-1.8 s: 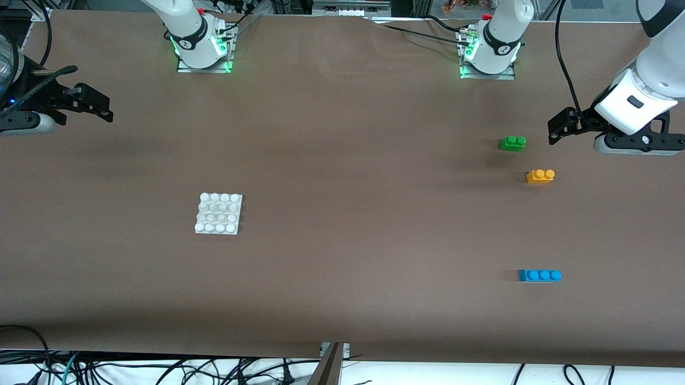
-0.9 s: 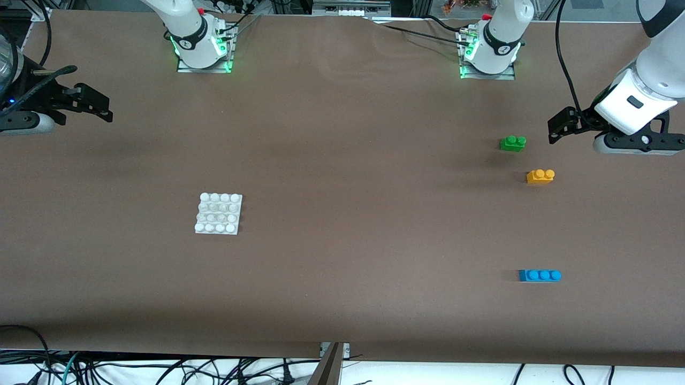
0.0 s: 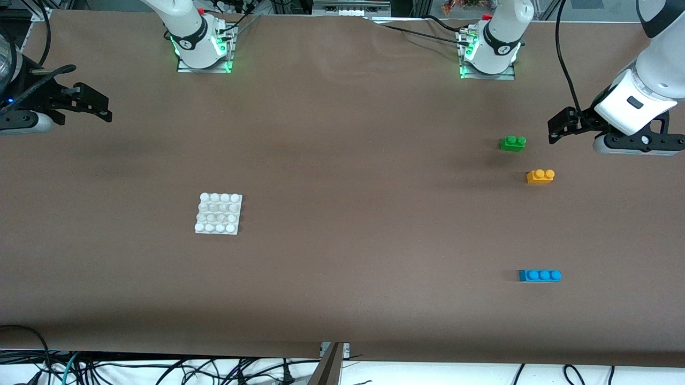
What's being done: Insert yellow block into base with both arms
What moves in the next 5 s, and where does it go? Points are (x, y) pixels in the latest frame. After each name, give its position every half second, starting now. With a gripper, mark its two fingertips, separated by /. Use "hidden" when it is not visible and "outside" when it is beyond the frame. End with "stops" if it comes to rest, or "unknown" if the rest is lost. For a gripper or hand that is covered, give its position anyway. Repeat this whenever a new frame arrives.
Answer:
robot's right gripper: (65, 121)/(108, 118) (66, 121)/(109, 118) (66, 121)/(108, 118) (66, 120)/(108, 118) (66, 120)/(108, 118) (57, 121)/(99, 120) (81, 139)/(121, 136) (120, 183)/(155, 181) (166, 202)/(196, 202) (183, 212)/(211, 213) (186, 213)/(213, 214)

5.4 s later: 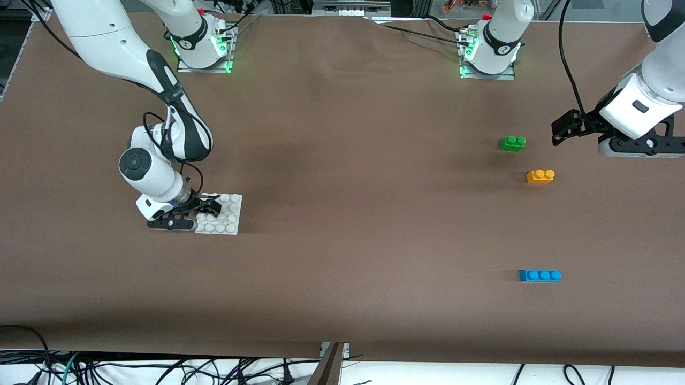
white studded base: (218, 214) (225, 213) (235, 211) (263, 208) (295, 206) (324, 206) (350, 205) (373, 196) (378, 193) stops
robot's right gripper: (188, 214)/(214, 215) (200, 213)/(224, 214) (211, 212)/(234, 212) (239, 209)/(262, 209) (275, 203)/(297, 206) (302, 203)/(325, 207) (328, 200)/(350, 205) (352, 189)/(375, 195) (359, 185)/(382, 191) (355, 188)/(379, 196) (337, 192)/(364, 201)

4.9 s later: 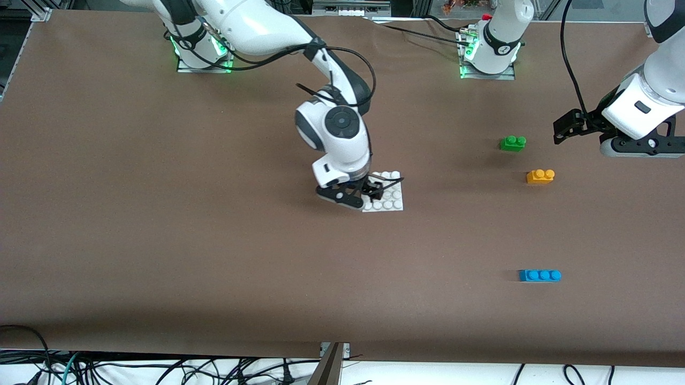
robot's left gripper: (557, 140)/(599, 140) (557, 139)/(599, 140) (567, 137)/(609, 136) (584, 157)/(621, 156) (564, 182)/(596, 180) (544, 185)/(573, 183) (541, 181)/(568, 178) (535, 176)/(561, 173) stops
robot's right gripper: (344, 191)/(370, 199) (256, 200)/(288, 206) (151, 164)/(189, 167) (76, 129)/(116, 127) (71, 128)/(112, 126) (67, 126)/(109, 124) (57, 124)/(100, 123) (51, 125)/(93, 125) stops

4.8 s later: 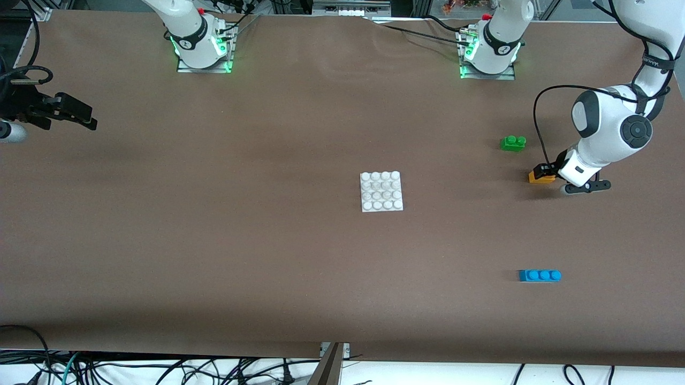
yellow block: (543, 176) (549, 170) (539, 160) (465, 160) hidden hidden hidden hidden hidden hidden hidden
robot's left gripper: (537, 176)/(554, 174) (547, 170)/(567, 169) (533, 160)/(557, 159) (465, 150)/(489, 151) (391, 166)/(411, 165) (376, 178)/(396, 176) (380, 185)/(399, 183) (375, 185)/(393, 183) stops

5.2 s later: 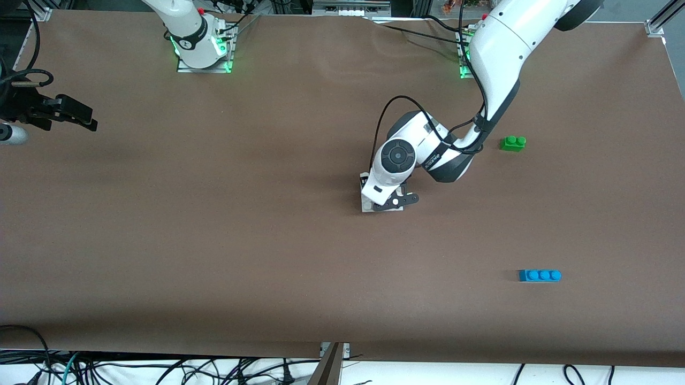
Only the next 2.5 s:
robot's left gripper: (372, 184)/(393, 179) (368, 184)/(396, 178) (395, 186)/(426, 179) (472, 172)/(509, 170) (558, 138)/(600, 136) (577, 135)/(620, 135)

